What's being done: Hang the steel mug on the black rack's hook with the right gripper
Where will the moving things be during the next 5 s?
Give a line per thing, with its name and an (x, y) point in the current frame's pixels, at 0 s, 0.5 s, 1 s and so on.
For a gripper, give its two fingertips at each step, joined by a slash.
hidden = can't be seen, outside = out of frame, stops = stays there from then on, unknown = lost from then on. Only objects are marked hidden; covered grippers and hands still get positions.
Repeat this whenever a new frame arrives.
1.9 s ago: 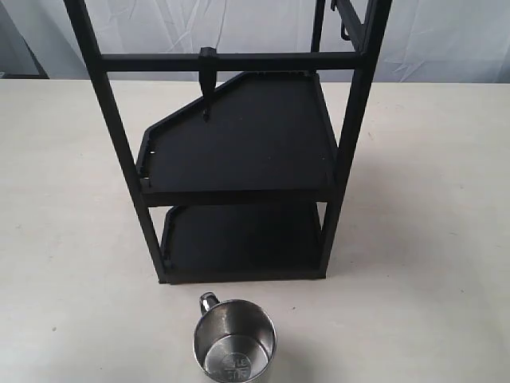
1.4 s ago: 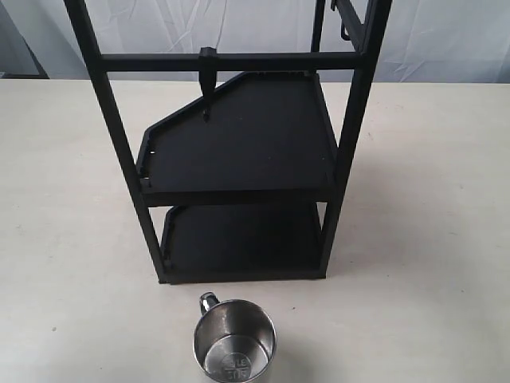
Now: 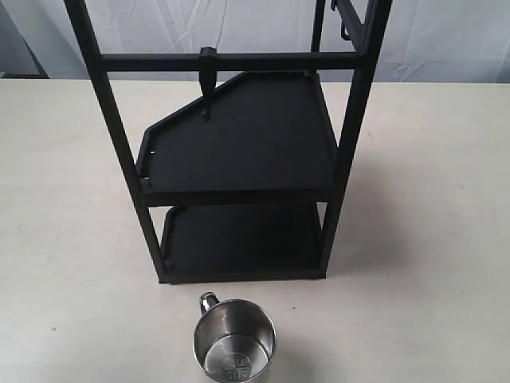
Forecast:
steel mug: (234, 340) (234, 340) (234, 340) (234, 340) (234, 340) hidden hidden hidden hidden (135, 241) (135, 189)
robot's right gripper: outside outside (459, 160)/(459, 160) (291, 381)/(308, 352) outside/(228, 374) outside/(238, 362) outside/(234, 372) outside/(237, 381) outside/(204, 381) (139, 280)/(141, 275) (139, 245)/(142, 240)

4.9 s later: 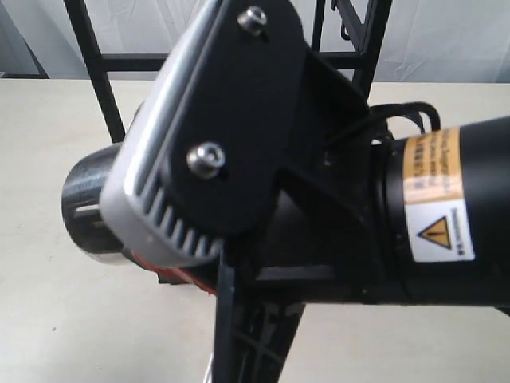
steel mug: (126, 196) (171, 158) (189, 156) (183, 163) (184, 168) (189, 174) (200, 191) (202, 195) (207, 191) (207, 188) (213, 184)
black rack: (237, 147) (237, 147) (237, 147) (233, 144) (232, 144) (232, 144) (227, 151) stops
robot's right gripper: (137, 247)/(139, 241) (170, 204)/(172, 200) (189, 205)/(192, 201) (177, 208)/(179, 205) (187, 221)/(189, 217) (190, 224)/(192, 221) (197, 271)/(218, 240) (197, 271)/(218, 240) (189, 284)/(225, 231) (194, 281)/(230, 226) (219, 270)/(253, 217)

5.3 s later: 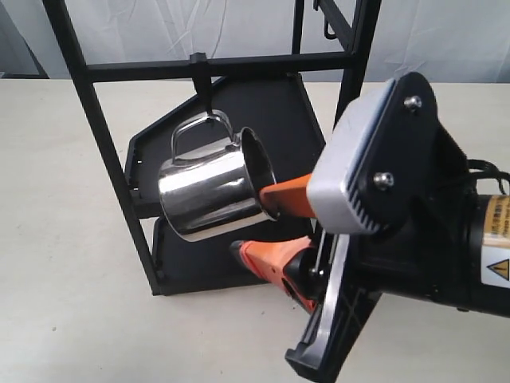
robot's right gripper: (239, 253)/(273, 198) (308, 219)/(310, 217) (484, 161)/(484, 161) (431, 169)/(431, 169) (434, 165)/(434, 165) outside outside outside outside stops

